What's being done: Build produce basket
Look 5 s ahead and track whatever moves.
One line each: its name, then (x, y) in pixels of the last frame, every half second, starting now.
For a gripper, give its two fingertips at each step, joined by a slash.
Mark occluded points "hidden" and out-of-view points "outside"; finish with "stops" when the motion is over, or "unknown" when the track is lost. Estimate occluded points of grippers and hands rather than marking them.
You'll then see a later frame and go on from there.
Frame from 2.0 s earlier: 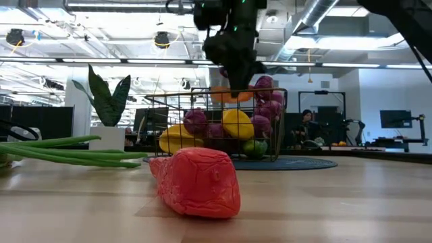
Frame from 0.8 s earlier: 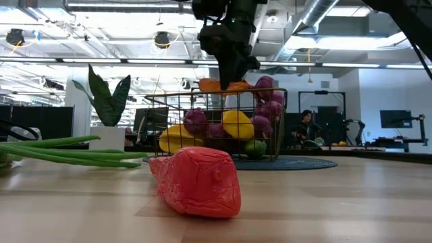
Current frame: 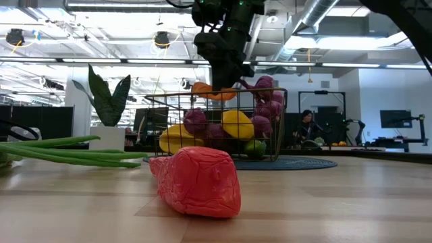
orange carrot: (213, 92) (213, 92) (198, 85) (225, 118) (228, 120) stops
yellow lemon: (238, 124) (238, 124) (238, 124) (248, 135) (246, 142) stops
green lime: (255, 148) (255, 148) (255, 148) (266, 149) stops
robot's right gripper: (213, 94)/(218, 97) (213, 95)/(217, 97) (199, 89)/(200, 89) (227, 124)/(228, 124) (228, 124)/(237, 125) (214, 83)/(226, 89) (219, 3)/(236, 30) outside (153, 31)/(221, 75) (135, 88)/(194, 114) (134, 159)/(202, 171)

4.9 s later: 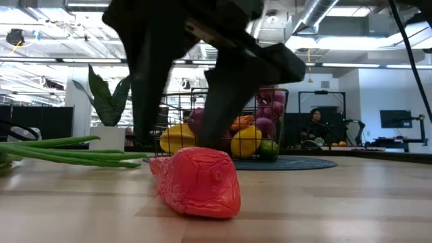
red pepper: (196, 182) (191, 184) (224, 48) (233, 40) (232, 73) (232, 105) (233, 114) stops
robot's left gripper: outside outside outside outside outside outside outside outside (41, 65)/(25, 34) outside (3, 172)/outside
robot's right gripper: (135, 144)/(201, 160) (142, 178)/(198, 186) (199, 59)/(206, 64) outside (224, 53)/(225, 54) (234, 111)/(235, 112) (231, 98)/(236, 103) (241, 13)/(252, 29) outside outside outside

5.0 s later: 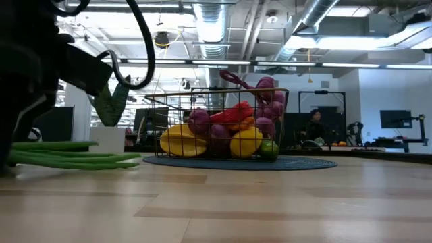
robot's left gripper: (3, 172)/outside (63, 119)/(62, 118) (58, 101)/(52, 100) (53, 129)/(39, 132) (15, 175)/outside (6, 182)/(4, 183) (22, 170)/(20, 170) (19, 134)/(11, 133) (10, 115)/(19, 119) outside outside

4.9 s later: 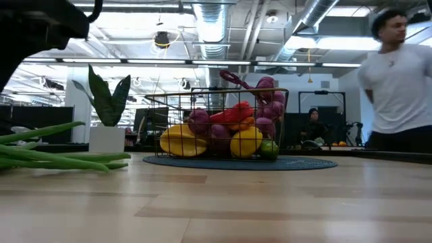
red pepper: (233, 114) (233, 114) (233, 114) (233, 114) (233, 114) (233, 114) (233, 114) (233, 114) (230, 115) (224, 115) (225, 118)
bundle of long green beans: (45, 155) (45, 155) (45, 157) (49, 158) (63, 122) (104, 19) (144, 4) (187, 26) (202, 99) (200, 110) (203, 109)
yellow lemon: (246, 142) (246, 142) (246, 142) (246, 142) (246, 142) (246, 142) (246, 142) (246, 142) (244, 141) (237, 140) (237, 140)
robot's left gripper: outside outside outside outside/(2, 187) (50, 143)/(51, 143) outside outside outside (207, 107)/(207, 107) (211, 112)/(210, 113) (226, 91)/(225, 92)

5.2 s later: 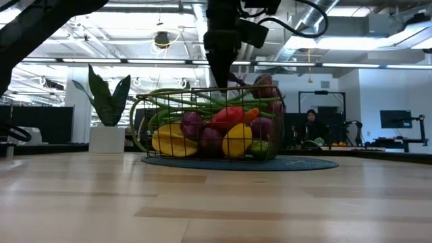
robot's left gripper: (223, 91)/(222, 92) (216, 74)/(219, 75) (188, 24)/(192, 22) (122, 71)/(122, 71) (128, 107)/(128, 107) (127, 108)/(128, 108) (113, 115)/(113, 115) (106, 148)/(106, 148) (135, 126)/(135, 126) (137, 124)/(142, 118) (140, 121)/(146, 112)

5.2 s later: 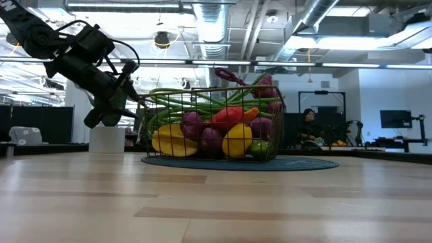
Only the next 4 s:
robot's left gripper: (142, 117)/(148, 108) (137, 122)/(144, 112) (143, 121)/(150, 111) (155, 116)/(159, 106) (160, 104)/(160, 103) (165, 50)/(165, 50) (161, 74)/(161, 74) (166, 68)/(166, 66) (166, 71)/(167, 63)

